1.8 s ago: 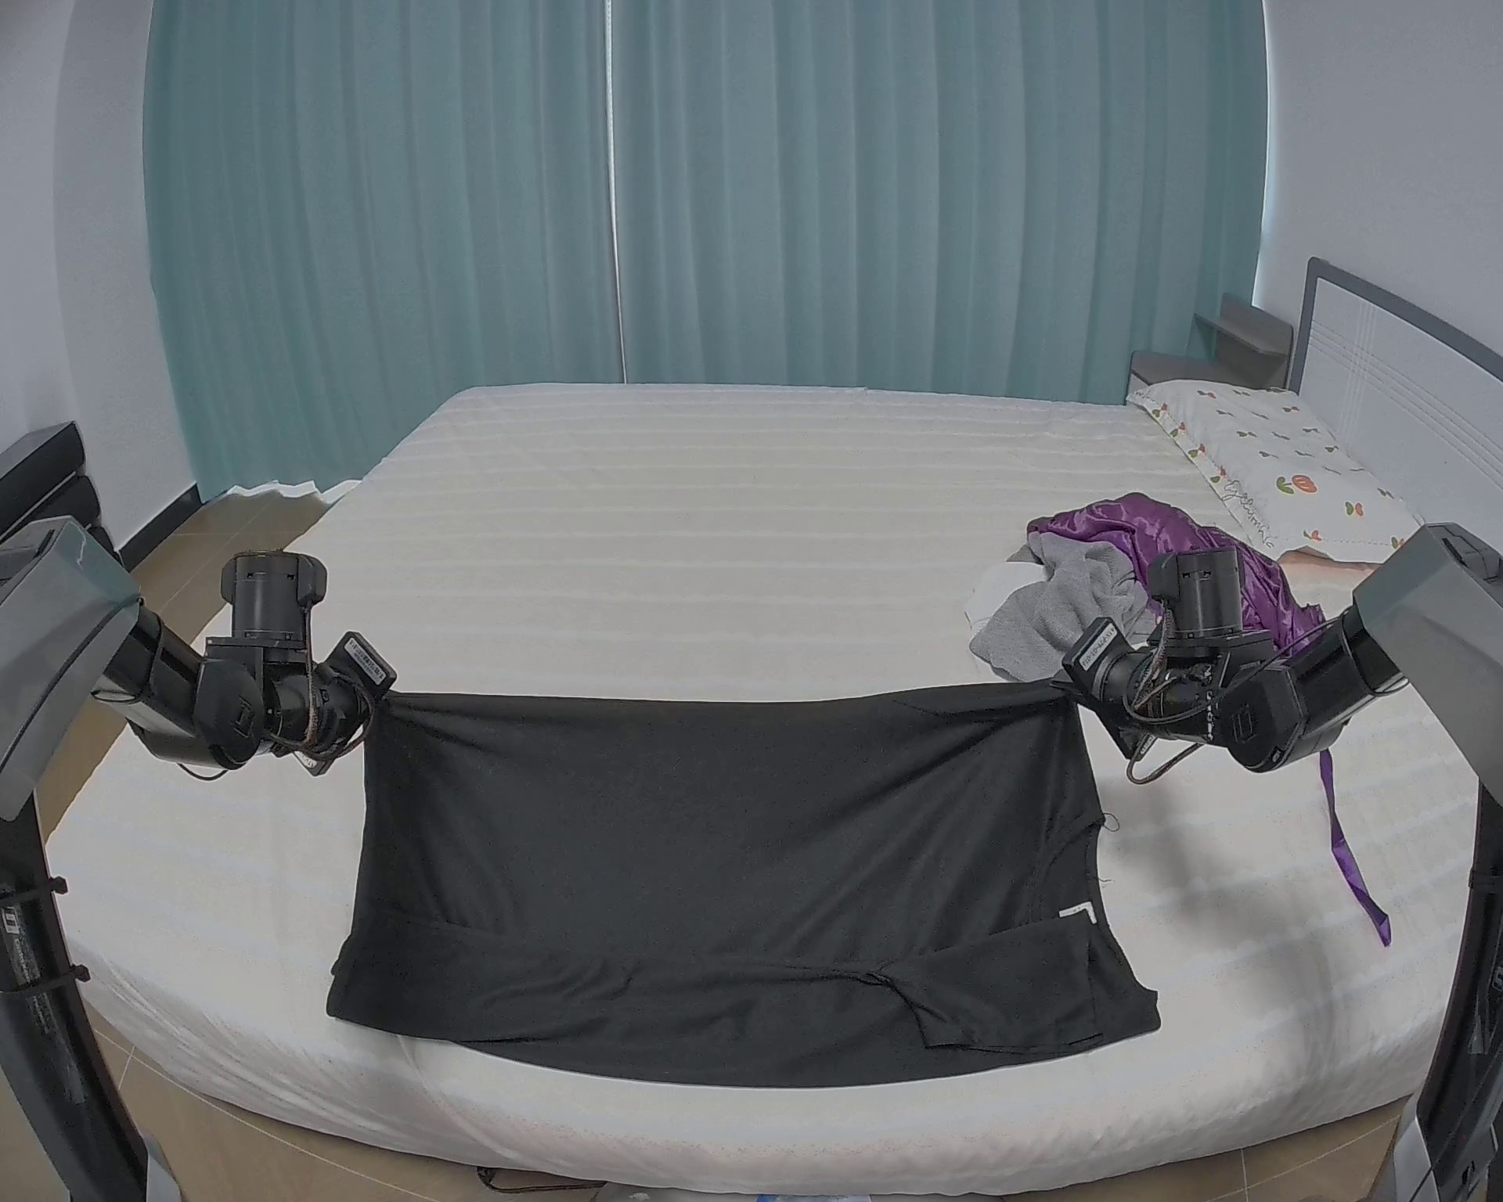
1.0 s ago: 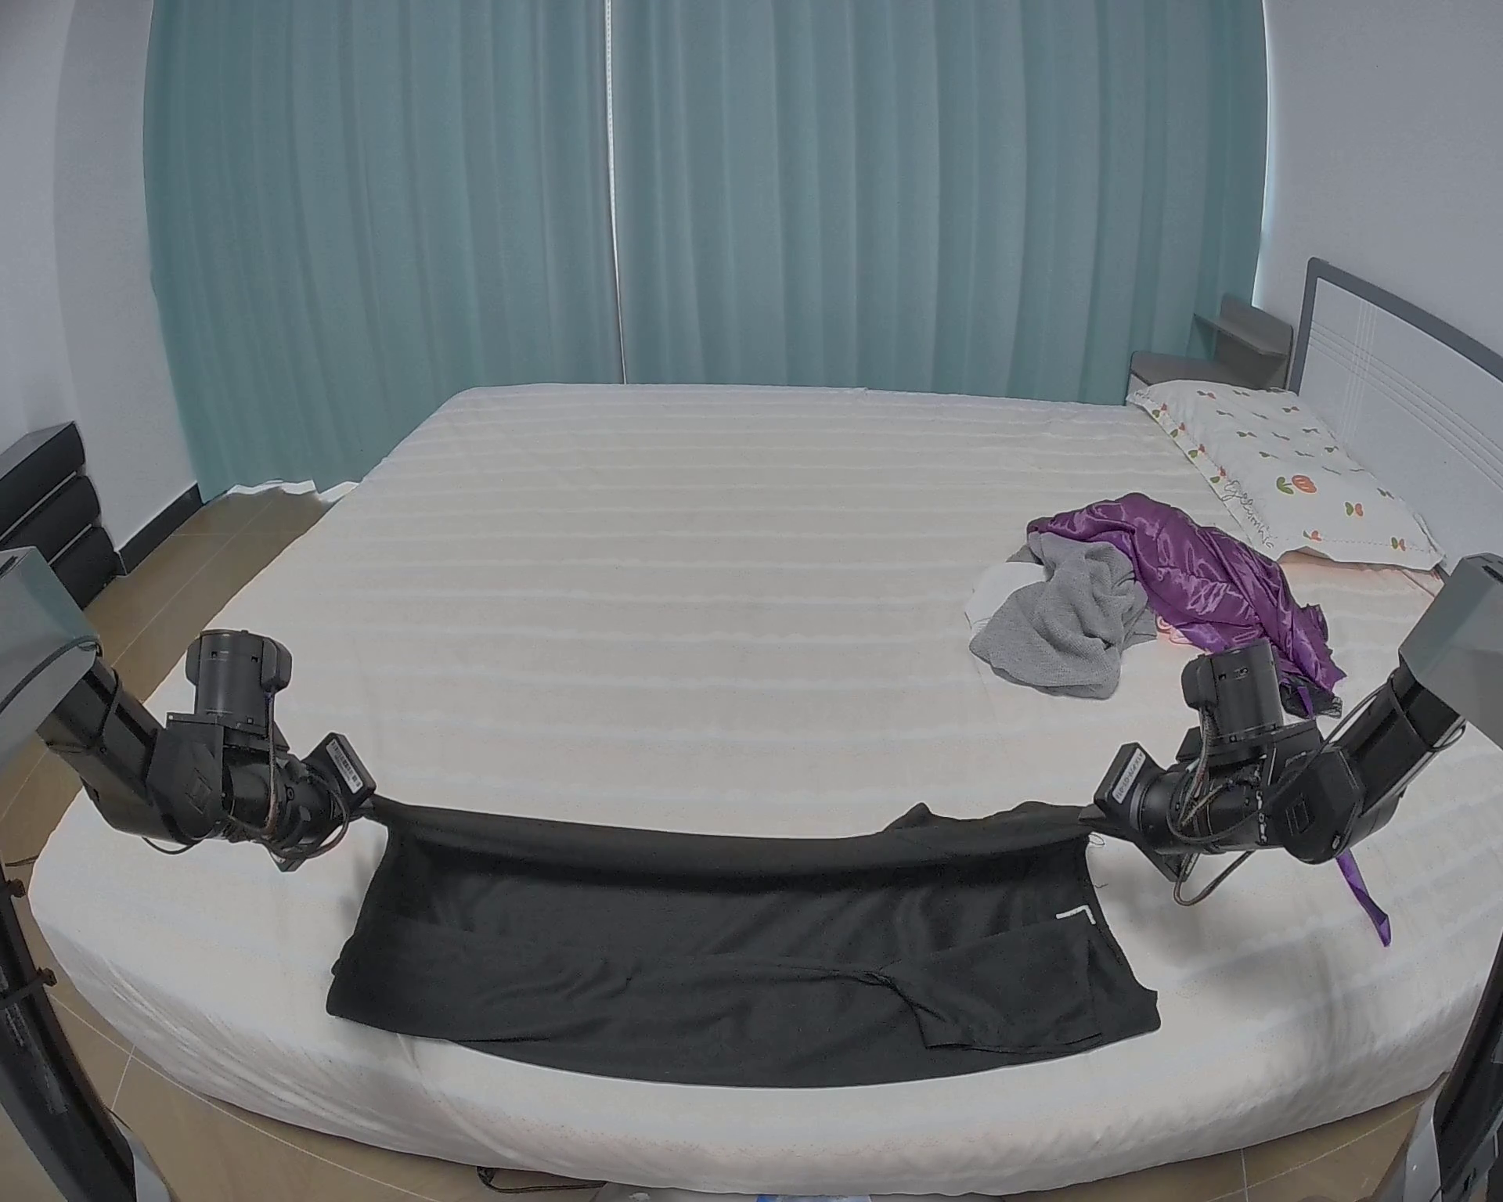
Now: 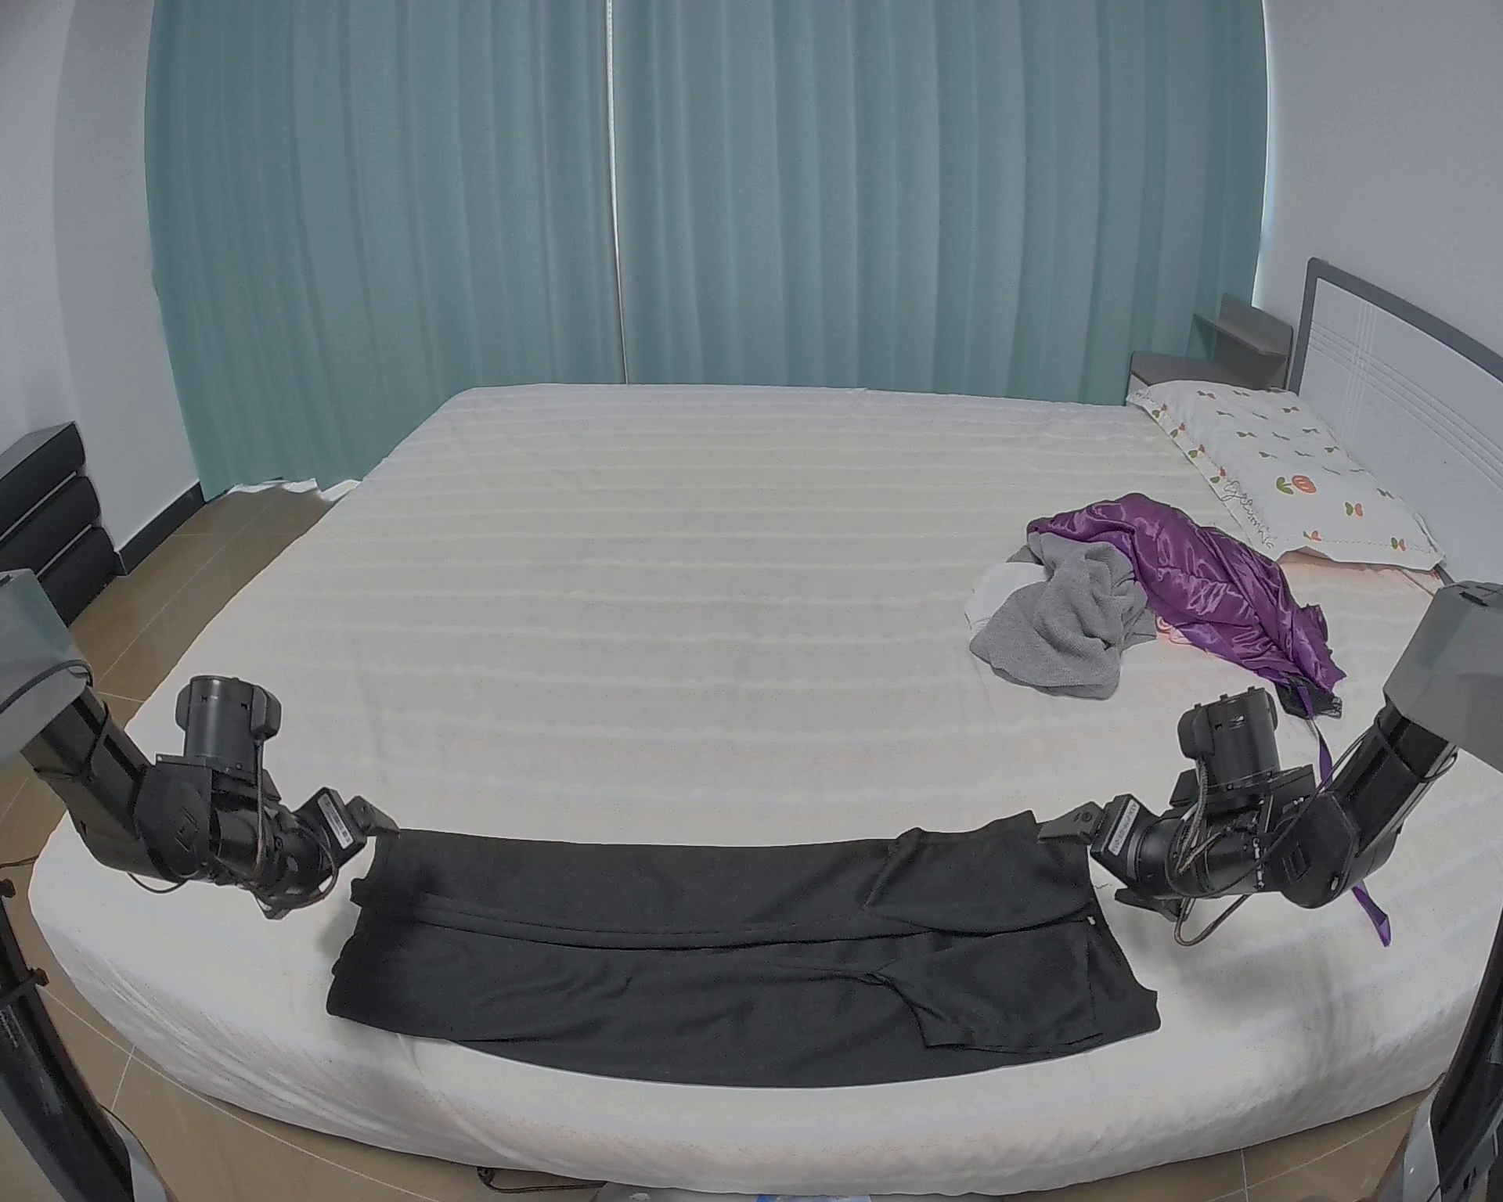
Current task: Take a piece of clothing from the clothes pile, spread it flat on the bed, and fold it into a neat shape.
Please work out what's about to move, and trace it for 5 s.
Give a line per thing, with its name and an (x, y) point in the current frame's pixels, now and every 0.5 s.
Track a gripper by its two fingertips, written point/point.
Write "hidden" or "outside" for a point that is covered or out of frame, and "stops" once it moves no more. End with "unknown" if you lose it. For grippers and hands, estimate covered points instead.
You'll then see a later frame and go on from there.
black T-shirt: (742, 948) (742, 948) (742, 948) (742, 948) (742, 948) (747, 944) (747, 946) (746, 930) (745, 908) (744, 895) (743, 896)
robot's left gripper: (321, 891)/(393, 831) (344, 821)/(412, 760) (396, 821)/(412, 807) (393, 818)/(397, 814) (387, 817)/(390, 814) (381, 821)/(389, 814) (350, 858)/(408, 791) (336, 916)/(391, 843) (353, 892)/(406, 823) (377, 877)/(434, 818) (389, 861)/(393, 857)
robot's right gripper: (1048, 837)/(1120, 894) (1047, 805)/(1109, 871) (1054, 819)/(1111, 886) (1051, 804)/(1107, 870) (1068, 819)/(1075, 827) (1091, 807)/(1094, 812) (1077, 773)/(1123, 849) (1088, 834)/(1131, 910) (1084, 841)/(1128, 917) (1083, 844)/(1128, 919) (1076, 854)/(1122, 928)

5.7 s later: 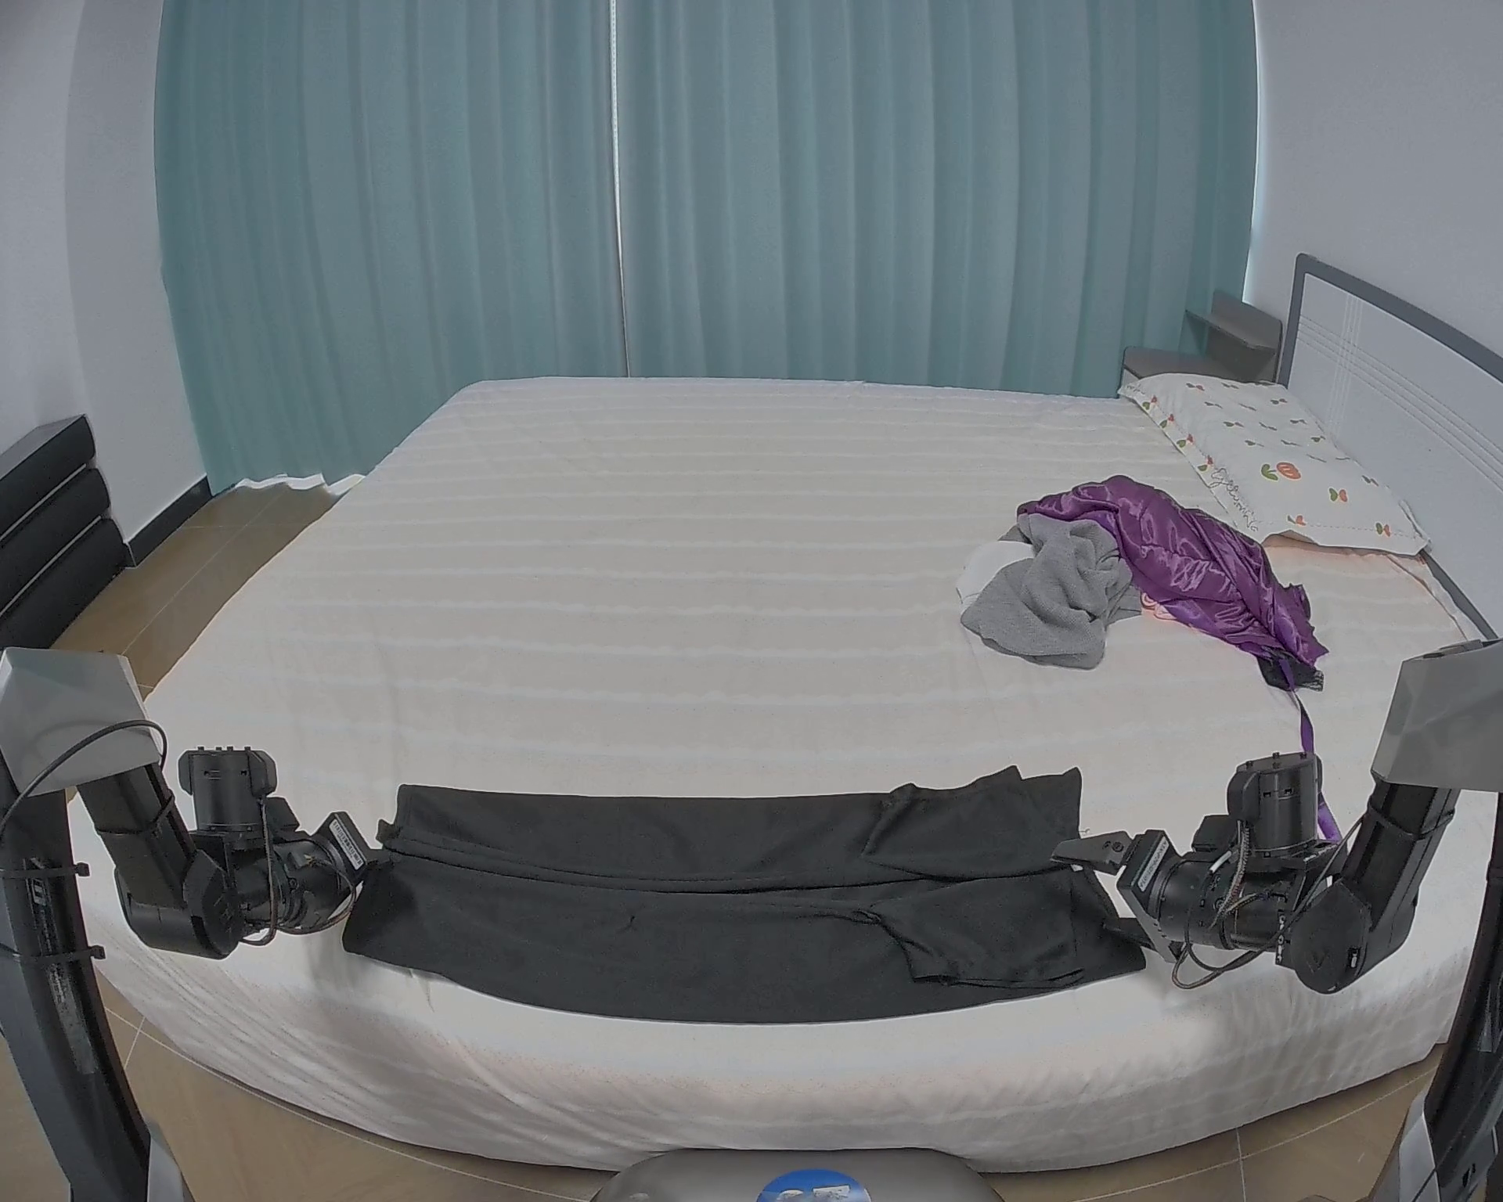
robot's left gripper: (381, 859)/(384, 855) (357, 887)/(410, 828) (335, 843)/(387, 779) (357, 797)/(415, 733) (367, 809)/(432, 755) (379, 827)/(447, 776) (382, 833)/(453, 787) (380, 831)/(453, 787) (384, 848)/(460, 812) (423, 848)/(429, 845) (421, 845)/(427, 843)

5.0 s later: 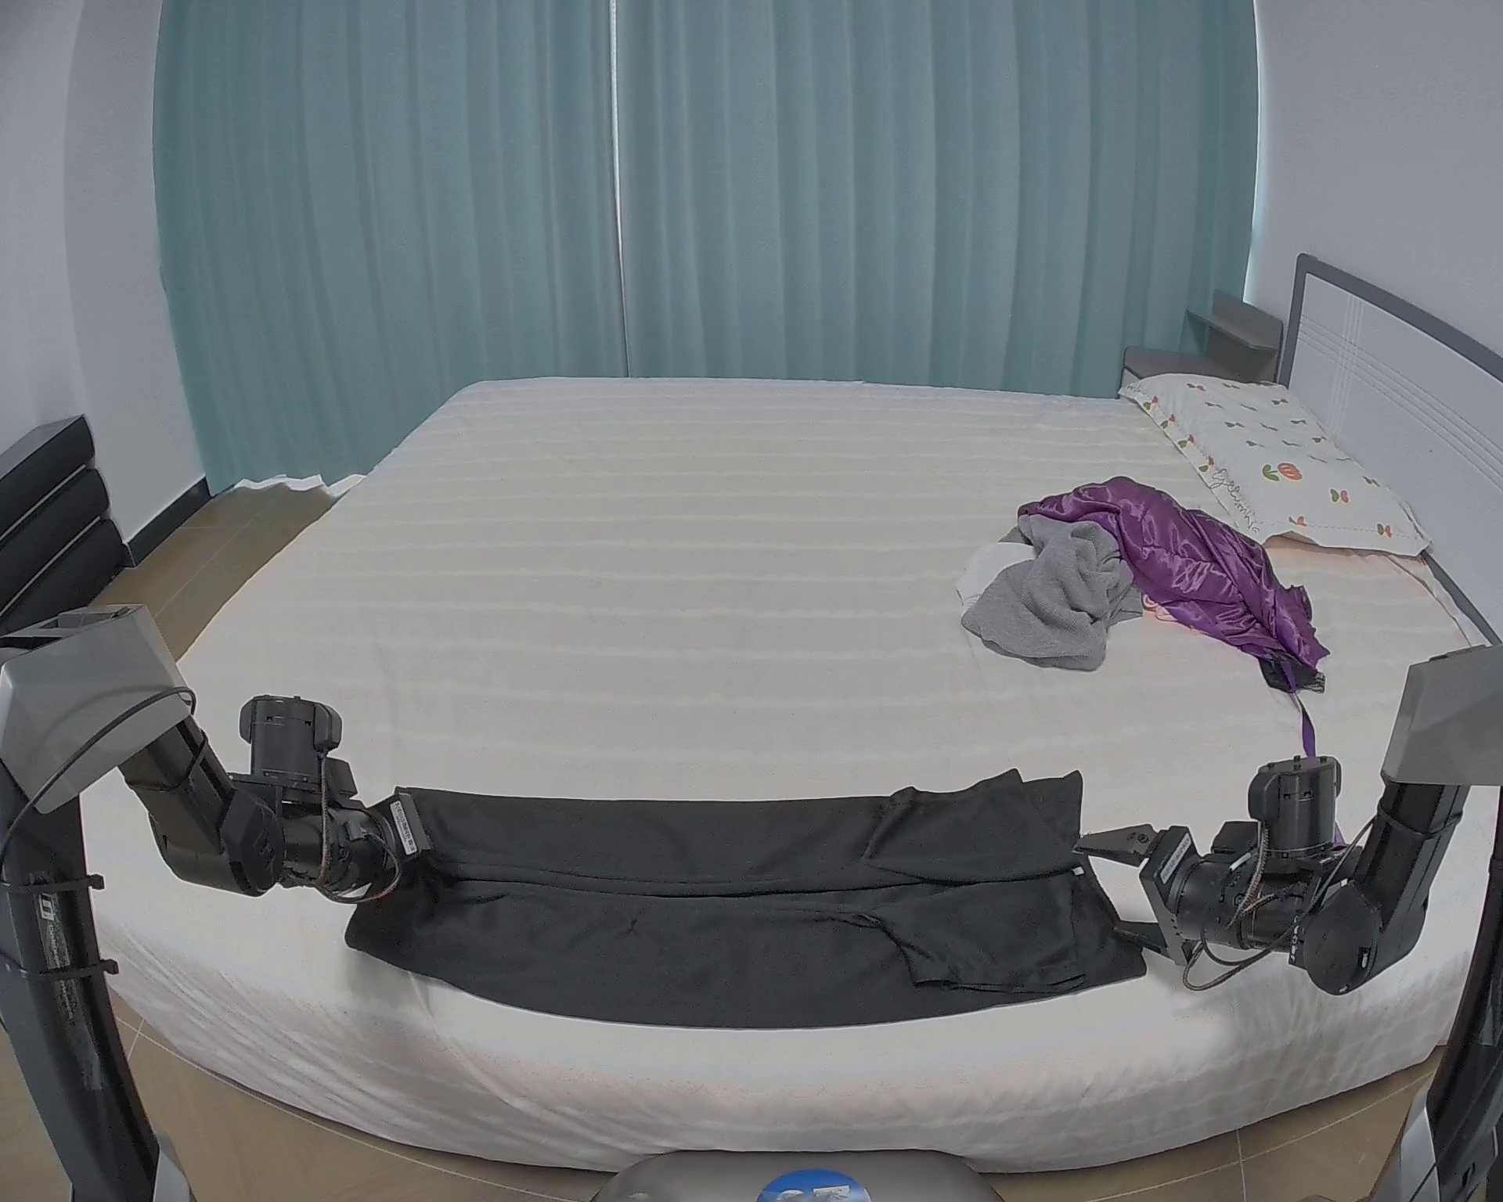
black T-shirt: (744, 901) (744, 889) (744, 869) (702, 871) (662, 873) (597, 873) (584, 880) (571, 887) (574, 892) (639, 893) (714, 894)
robot's left gripper: (421, 845)/(427, 843) (422, 836)/(428, 833) (429, 807)/(434, 803) (452, 795)/(457, 791) (514, 776)/(521, 771) (609, 769)/(616, 765) (650, 777)/(662, 770) (592, 823)/(687, 766) (503, 866)/(572, 782) (451, 881)/(497, 786) (450, 891)/(496, 799)
robot's right gripper: (1081, 848)/(1119, 925) (1099, 830)/(1134, 910) (1106, 826)/(1139, 907) (1106, 828)/(1139, 908) (1105, 828)/(1138, 909) (1105, 829)/(1138, 909) (1103, 830)/(1137, 911) (1103, 832)/(1137, 912) (1102, 834)/(1136, 913) (1102, 832)/(1136, 912) (1076, 838)/(1119, 913)

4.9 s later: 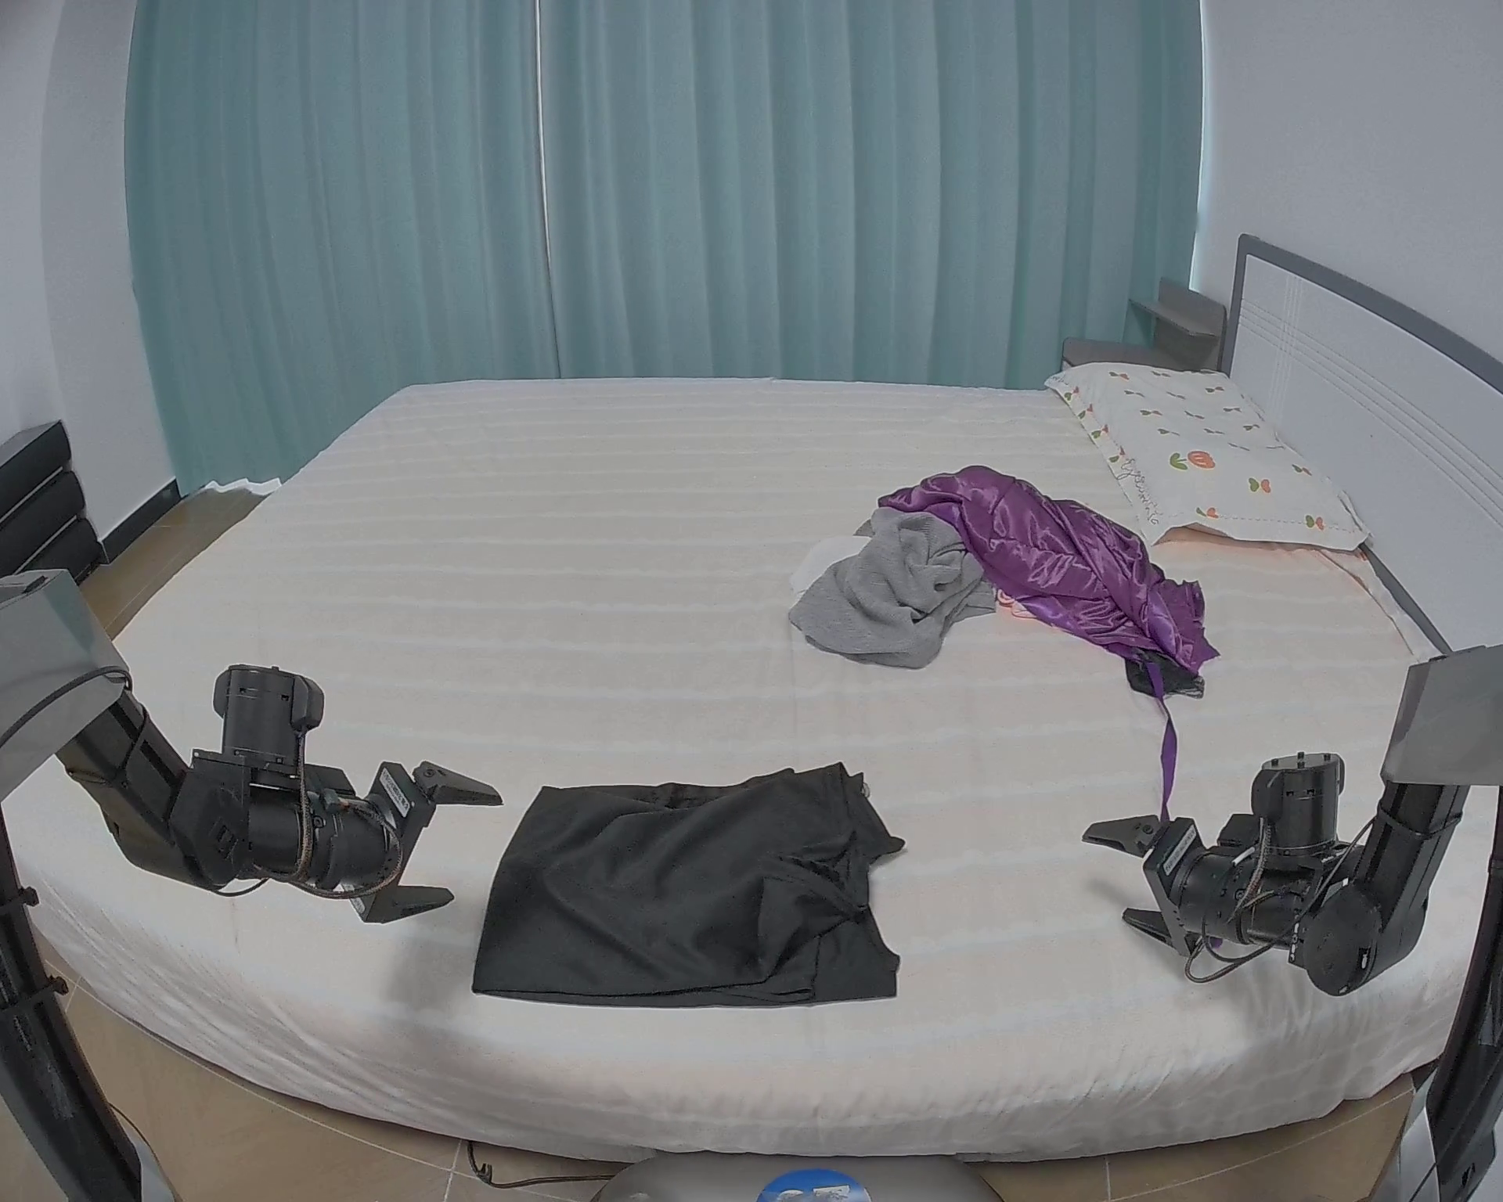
black T-shirt: (690, 894) (791, 897) (827, 903) stops
robot's right gripper: (1089, 836)/(1128, 913) (958, 868)/(1032, 923) (920, 905)/(1022, 928) (1016, 955)/(1117, 970) (1011, 912)/(1098, 939) (988, 935)/(1023, 945) (1036, 971)/(1040, 972) (1010, 935)/(1083, 957) (963, 799)/(1034, 849) (940, 755)/(1007, 812) (989, 775)/(992, 778)

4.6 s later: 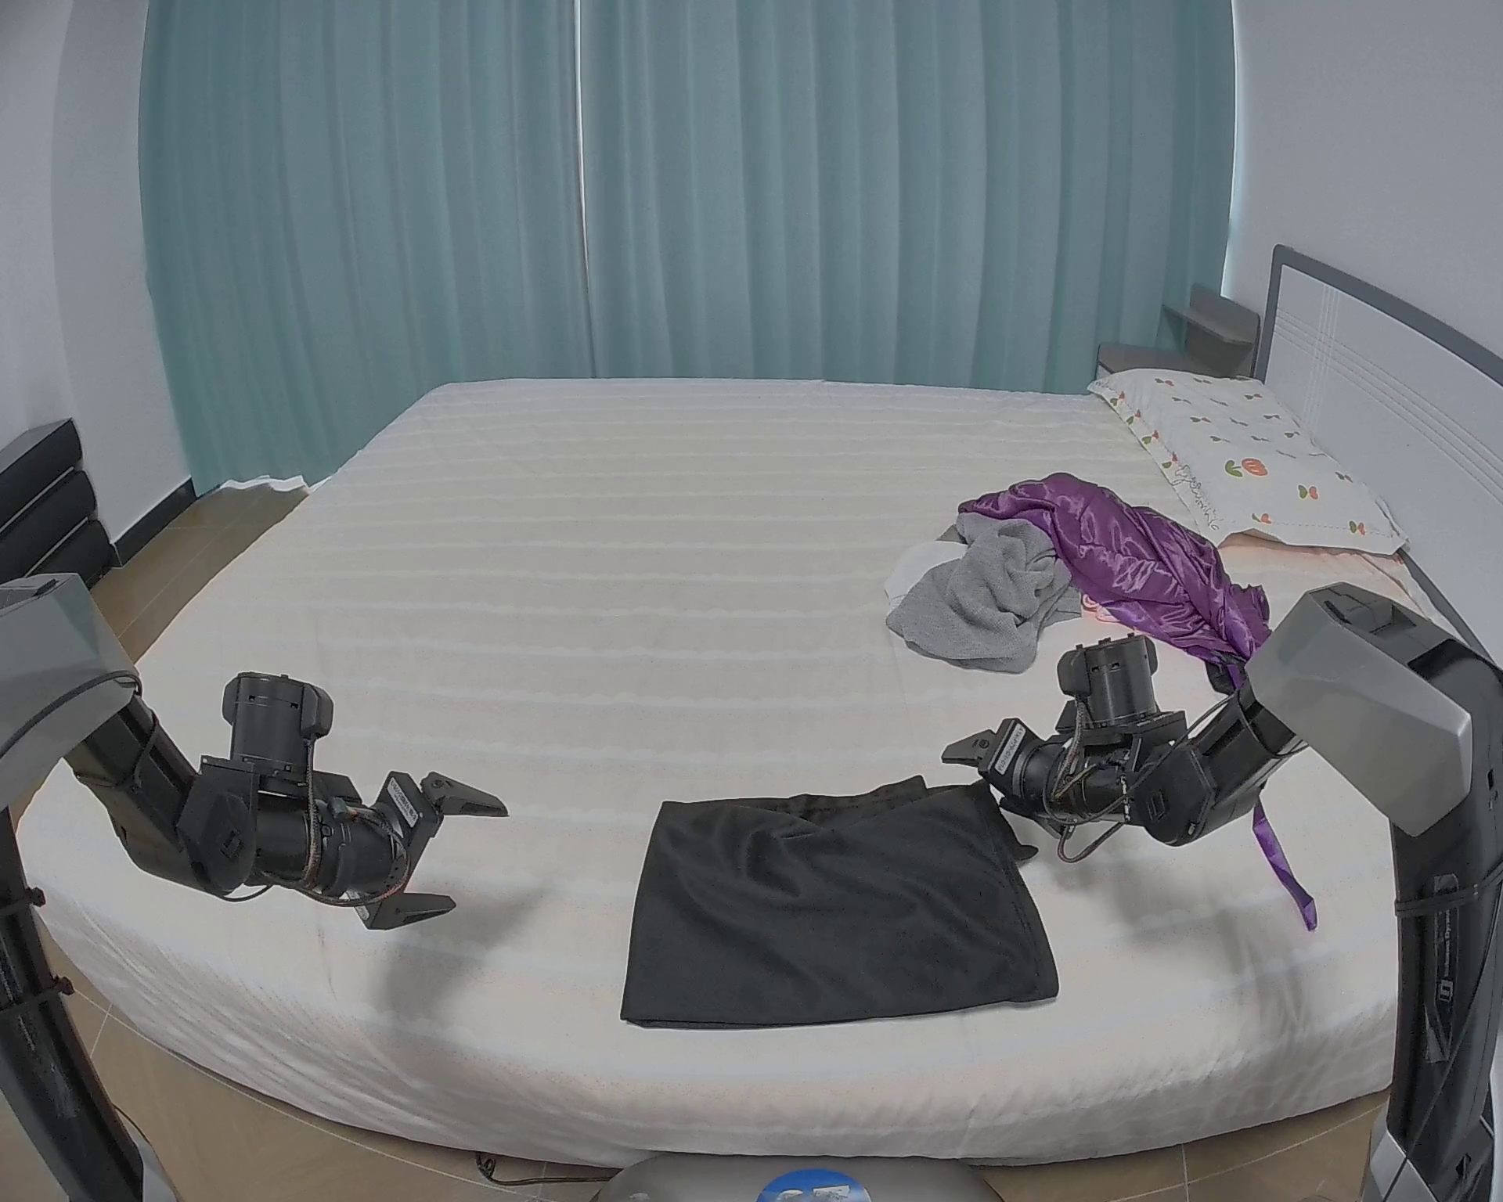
robot's left gripper: (453, 899)/(503, 809) (470, 894)/(532, 812) (518, 843)/(585, 764) (612, 832)/(693, 771) (654, 814)/(660, 810) (638, 798)/(643, 794) (596, 833)/(669, 766) (550, 885)/(616, 802) (536, 895)/(596, 808) (536, 897)/(597, 810) (564, 884)/(647, 821)
robot's right gripper: (951, 757)/(1005, 802) (996, 772)/(1000, 775) (1020, 754)/(1024, 757) (1019, 762)/(1023, 765) (1017, 763)/(1020, 766) (1013, 754)/(1016, 758) (977, 748)/(1039, 807) (990, 870)/(1057, 917) (1037, 970)/(1041, 971) (1050, 974)/(1054, 975) (1038, 896)/(1101, 937)

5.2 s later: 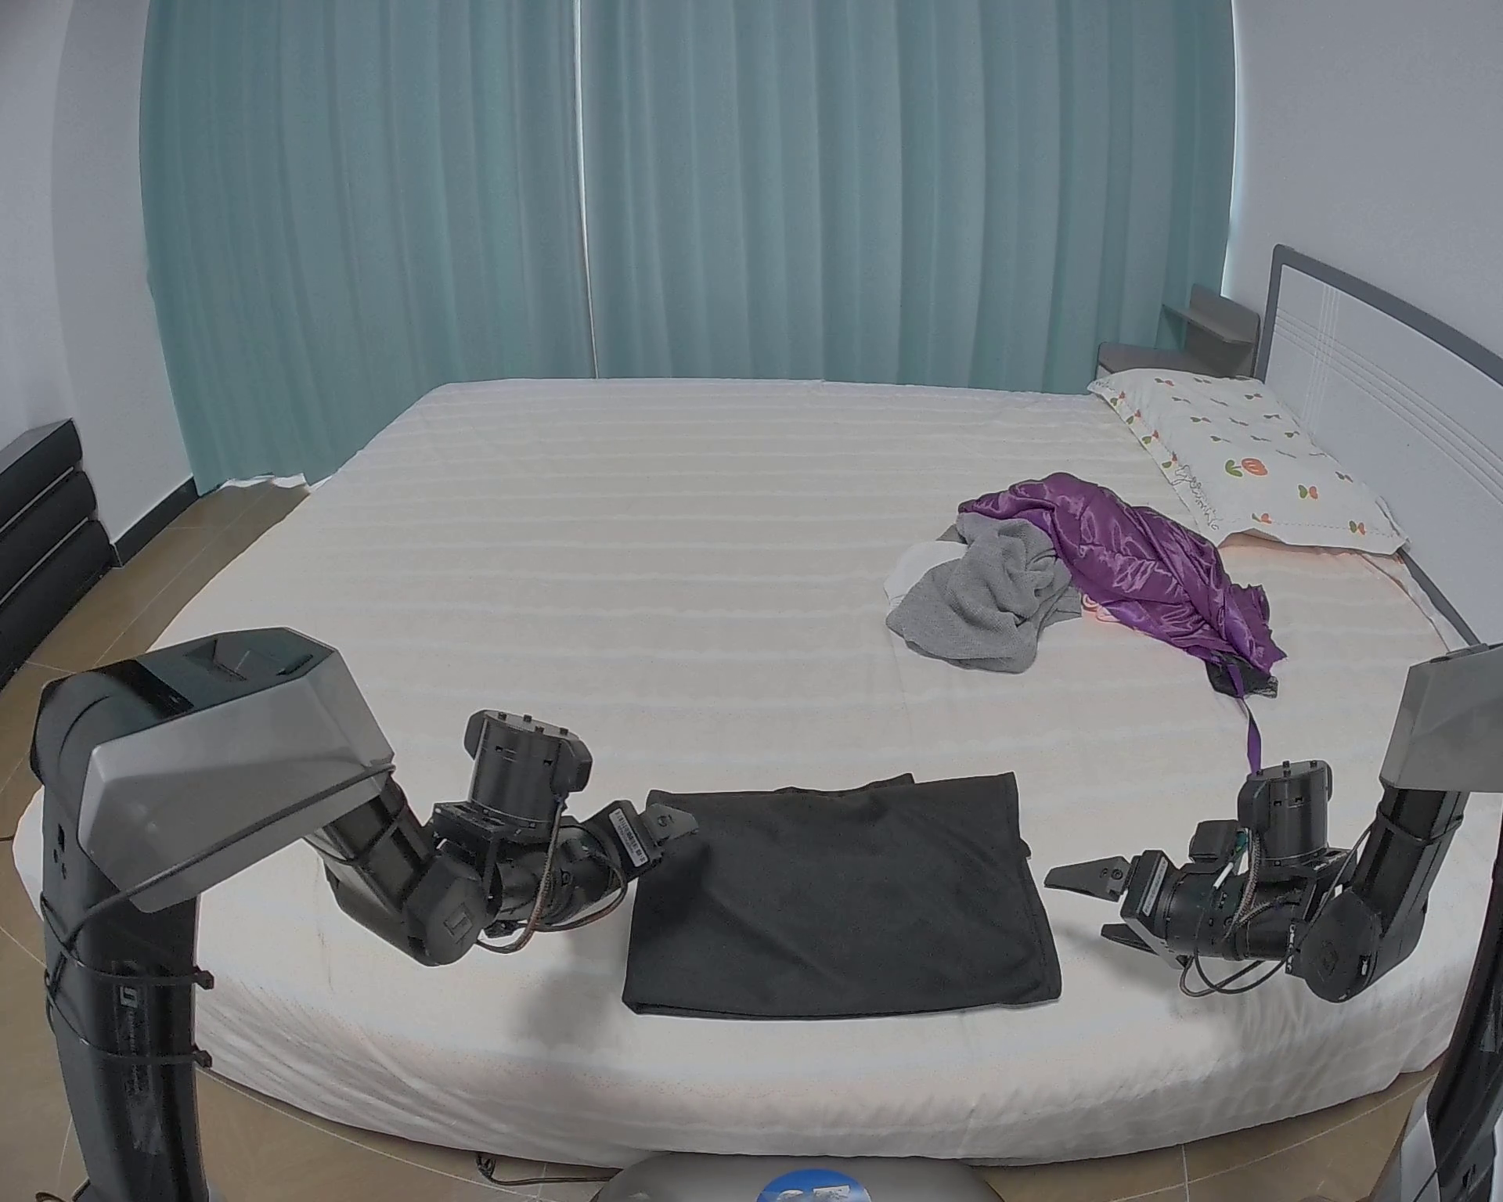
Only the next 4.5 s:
black T-shirt: (836, 897) (836, 897) (833, 897) (829, 897) (819, 900) (799, 901) (782, 901) (773, 901) (774, 909) (775, 913)
robot's left gripper: (599, 876)/(686, 821) (633, 886)/(718, 843) (663, 873)/(670, 869) (661, 871)/(668, 867) (642, 871)/(648, 867) (613, 864)/(619, 859) (593, 856)/(599, 851) (583, 859)/(588, 854) (583, 872)/(592, 864) (536, 877)/(605, 798)
robot's right gripper: (1050, 879)/(1106, 929) (1056, 877)/(1110, 929) (1061, 869)/(1109, 926) (1059, 852)/(1102, 914) (1056, 863)/(1100, 924) (1056, 864)/(1100, 925) (1057, 862)/(1100, 923) (1056, 862)/(1100, 924) (1057, 863)/(1100, 925) (1074, 843)/(1119, 905)

